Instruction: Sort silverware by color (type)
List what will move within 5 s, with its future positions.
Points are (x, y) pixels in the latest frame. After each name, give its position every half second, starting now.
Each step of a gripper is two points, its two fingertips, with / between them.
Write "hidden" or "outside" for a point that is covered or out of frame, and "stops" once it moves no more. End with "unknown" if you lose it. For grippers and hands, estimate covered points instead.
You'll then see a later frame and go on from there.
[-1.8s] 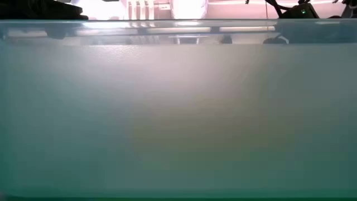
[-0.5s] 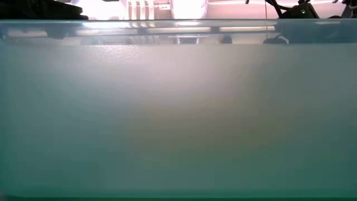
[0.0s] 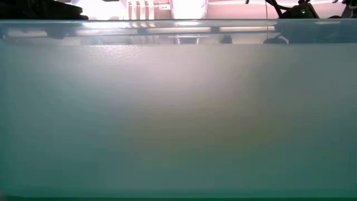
right gripper: (268, 106)/(290, 106) (268, 106)/(290, 106) (266, 106)/(288, 106) (252, 106)/(274, 106) (250, 102)/(273, 102) (253, 96)/(276, 96) (245, 103)/(265, 103) (234, 112)/(251, 112) (226, 121)/(239, 121) (227, 123)/(237, 123) (229, 126)/(234, 126)

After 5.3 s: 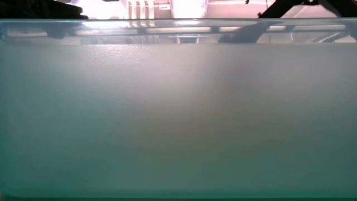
right gripper: (226, 117)/(231, 117) (217, 94)/(223, 94) (208, 74)/(214, 74) (198, 94)/(205, 94) (190, 104)/(203, 104) (199, 94)/(220, 94) (221, 106)/(237, 106) (230, 124)/(243, 124) (236, 130)/(245, 130) (239, 131)/(243, 131) (232, 121)/(237, 121)

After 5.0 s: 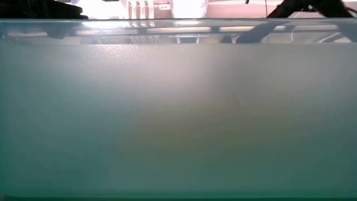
right gripper: (231, 120)/(237, 120) (221, 67)/(228, 66) (195, 84)/(203, 83) (178, 96)/(195, 96) (179, 91)/(203, 91) (208, 87)/(230, 87) (245, 107)/(265, 107) (273, 118)/(293, 118) (273, 127)/(292, 127) (271, 134)/(284, 134) (273, 134)/(279, 134)

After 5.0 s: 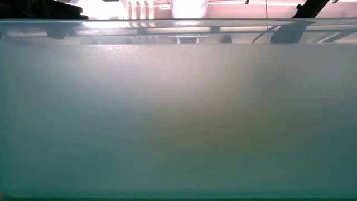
yellow plastic knife: hidden hidden hidden (254, 16) (215, 21) (192, 23) hidden hidden hidden hidden hidden
right gripper: (273, 134)/(279, 134) (276, 123)/(282, 123) (271, 92)/(277, 92) (265, 56)/(273, 56) (268, 66)/(279, 66) (265, 70)/(276, 70) (250, 62)/(263, 62) (238, 60)/(253, 60) (247, 91)/(270, 91) (276, 114)/(298, 114) (280, 122)/(297, 122)

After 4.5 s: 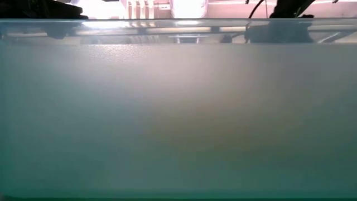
right gripper: (276, 114)/(298, 114) (280, 122)/(297, 122) (285, 129)/(295, 129) (287, 131)/(294, 131) (283, 118)/(290, 118) (259, 93)/(267, 93) (234, 104)/(243, 104) (233, 96)/(250, 96) (231, 81)/(257, 81) outside outside

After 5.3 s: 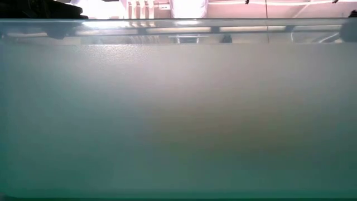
right gripper: outside (340, 95)/(356, 95) (332, 117)/(351, 117) (332, 127)/(351, 127) (332, 134)/(351, 134) (332, 136)/(347, 136) (333, 137)/(341, 137) (334, 137)/(340, 137) (337, 126)/(344, 126) (344, 83)/(352, 83) outside

